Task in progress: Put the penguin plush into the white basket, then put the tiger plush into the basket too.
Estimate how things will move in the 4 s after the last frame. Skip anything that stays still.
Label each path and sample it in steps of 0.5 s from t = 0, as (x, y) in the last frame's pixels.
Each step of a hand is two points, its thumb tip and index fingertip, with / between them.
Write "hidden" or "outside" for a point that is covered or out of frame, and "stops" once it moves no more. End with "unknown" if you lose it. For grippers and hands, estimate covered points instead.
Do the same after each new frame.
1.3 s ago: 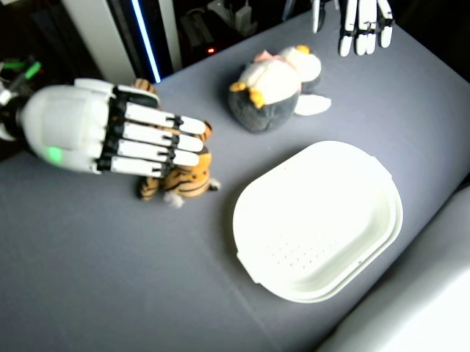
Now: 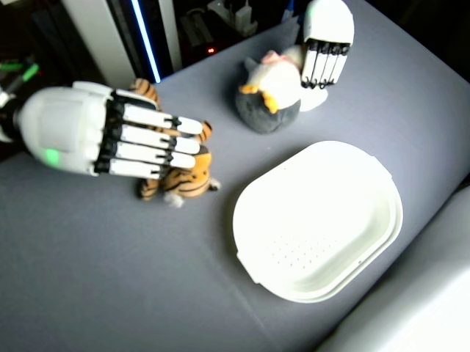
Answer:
grey and white penguin plush: (279, 89) (315, 122) (352, 155) (357, 166) stops
orange striped tiger plush: (172, 150) (172, 150) (172, 150) (172, 150) (171, 150) (173, 150) (185, 159) (228, 193) (283, 234)
left robot hand: (156, 106)/(201, 128) (157, 106)/(202, 128) (158, 106)/(203, 128) (153, 101)/(196, 109) (150, 109)/(188, 112) (152, 117)/(183, 121) (166, 120)/(192, 125) (216, 135)/(249, 134) (291, 166)/(338, 172)
right robot hand: (298, 53)/(305, 86) (324, 77)/(349, 109) (350, 102)/(392, 133) (342, 92)/(397, 118) (326, 64)/(381, 72) (316, 48)/(372, 45) (316, 48)/(369, 47) (313, 47)/(365, 50) (311, 48)/(364, 54)

